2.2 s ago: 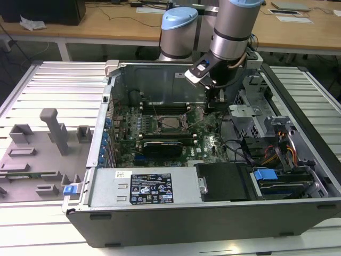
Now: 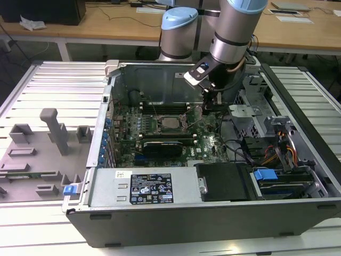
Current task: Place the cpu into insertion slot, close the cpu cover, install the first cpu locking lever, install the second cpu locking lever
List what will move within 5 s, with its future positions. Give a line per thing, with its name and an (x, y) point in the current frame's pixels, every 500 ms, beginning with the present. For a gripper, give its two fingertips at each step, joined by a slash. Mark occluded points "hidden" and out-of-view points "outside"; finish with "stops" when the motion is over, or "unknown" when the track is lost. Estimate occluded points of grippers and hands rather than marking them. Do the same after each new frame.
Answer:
metal cpu cover: (193, 116) (192, 116) (190, 115) (184, 115) (177, 118) (170, 123) stops
cpu locking lever: (195, 123) (193, 123) (190, 123) (182, 124) (177, 128) (173, 133) stops
gripper: (205, 113)/(205, 113) (203, 113)/(203, 112) (200, 112)/(200, 112) (191, 111)/(190, 111) (187, 111)/(187, 111) (185, 111)/(185, 111) (181, 112)/(181, 112) (179, 113)/(179, 113) (178, 114)/(178, 113) (179, 116)/(179, 116) (179, 117)/(179, 116)

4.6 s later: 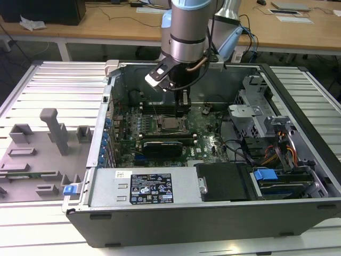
gripper: (179, 116)/(179, 116) (178, 117)/(178, 117) (175, 118)/(175, 117) (172, 118)/(172, 118) stops

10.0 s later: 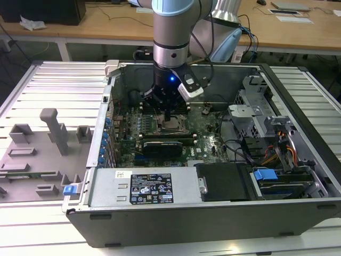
gripper: (168, 119)/(167, 119) (167, 122)/(166, 122) (163, 123)/(163, 123) (162, 124)/(161, 124) (162, 124)/(161, 124) (162, 123)/(162, 123) stops

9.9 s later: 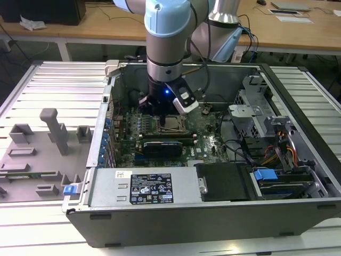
gripper: (163, 121)/(163, 121) (162, 121)/(162, 121) (161, 121)/(161, 121) (161, 122)/(161, 122) (162, 122)/(162, 122) (163, 121)/(163, 121) (163, 121)/(163, 121) (164, 119)/(163, 119) (167, 119)/(167, 119) (172, 120)/(172, 120) (173, 118)/(172, 118)

